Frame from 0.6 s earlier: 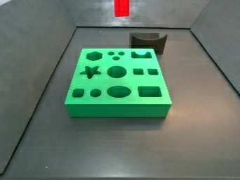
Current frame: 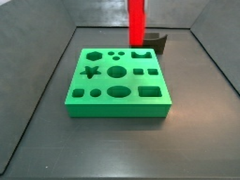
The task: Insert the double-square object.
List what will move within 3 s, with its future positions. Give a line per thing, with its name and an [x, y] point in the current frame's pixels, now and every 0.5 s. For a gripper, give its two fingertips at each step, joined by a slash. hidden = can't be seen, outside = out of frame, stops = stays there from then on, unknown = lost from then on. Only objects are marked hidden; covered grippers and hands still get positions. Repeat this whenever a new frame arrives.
red double-square peg: [136, 20] [141, 32] [146, 44] [150, 56] [150, 55] stops
robot gripper: [127, 11]/[146, 13] [134, 28]/[145, 27] [141, 44]/[144, 41] [148, 61]/[143, 56] [145, 60]/[142, 54] [143, 60]/[141, 53] [141, 60]/[141, 53]

